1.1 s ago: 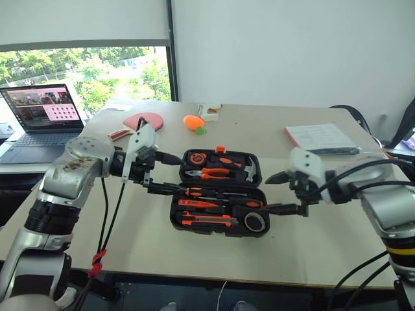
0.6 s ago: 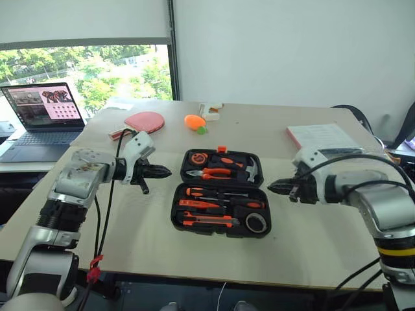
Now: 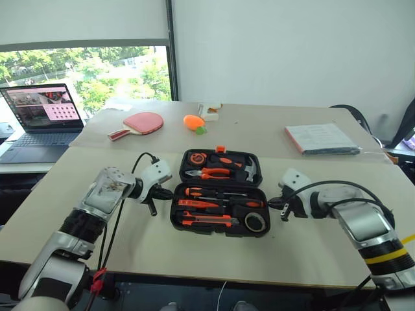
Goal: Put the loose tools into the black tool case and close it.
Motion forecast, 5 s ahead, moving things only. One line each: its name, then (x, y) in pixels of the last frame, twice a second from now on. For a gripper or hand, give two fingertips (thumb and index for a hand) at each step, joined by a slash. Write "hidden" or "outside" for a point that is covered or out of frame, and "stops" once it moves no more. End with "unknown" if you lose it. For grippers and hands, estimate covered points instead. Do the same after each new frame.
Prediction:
black tool case: (220, 194) (219, 201) (218, 219) (218, 219) (218, 219) (218, 219) (217, 220) (217, 217) (220, 207) (223, 198) (223, 205)
left gripper: (174, 195)/(173, 197) (171, 208)/(171, 211) (166, 227)/(165, 230) (138, 189)/(153, 198) (174, 190)/(176, 194) (181, 190)/(179, 194) (180, 190)/(179, 194) (180, 187)/(179, 191) (180, 180)/(179, 185) (181, 174)/(180, 179) (166, 186)/(169, 196)
right gripper: (267, 202)/(267, 204) (267, 209)/(267, 211) (270, 233)/(270, 236) (289, 194)/(277, 209) (261, 191)/(259, 196) (256, 190)/(257, 194) (257, 192)/(258, 196) (260, 191)/(260, 195) (265, 185)/(264, 189) (270, 179)/(268, 183) (278, 199)/(274, 213)
hand on the right: outside outside outside outside (5, 154)/(12, 149) (12, 153)/(20, 148) (15, 155)/(24, 150) (15, 156)/(24, 151) (13, 155)/(22, 150) (11, 155)/(20, 150) (14, 157)/(23, 151)
hand on the left: outside outside outside outside outside (1, 149)/(6, 144) (2, 151)/(10, 147) (3, 153)/(13, 149) (5, 155)/(14, 149) (7, 156)/(14, 150) (10, 158)/(18, 152)

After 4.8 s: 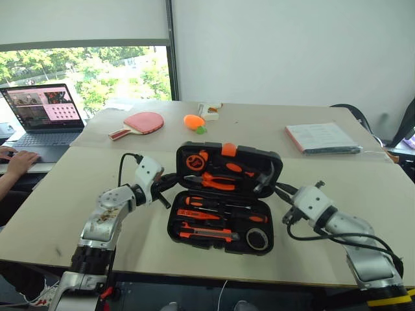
black tool case: (224, 198) (220, 215) (219, 222) (219, 222) (219, 223) (219, 225) (219, 226) (217, 227) (217, 227) (215, 224) (214, 222)
left gripper: (181, 174)/(180, 180) (144, 203)/(151, 220) (153, 190)/(158, 203) (187, 177)/(187, 181) (202, 178)/(201, 180) (207, 176)/(206, 178) (221, 194)/(220, 196) (226, 216)/(224, 218) (226, 218)/(224, 220) (223, 214)/(221, 216) (191, 193)/(191, 208)
right gripper: (275, 183)/(272, 187) (282, 223)/(277, 252) (270, 248)/(267, 271) (253, 262)/(252, 268) (250, 266)/(249, 268) (253, 265)/(252, 267) (254, 265)/(254, 267) (242, 260)/(242, 262) (231, 253)/(231, 255) (228, 250)/(229, 252) (273, 228)/(269, 247)

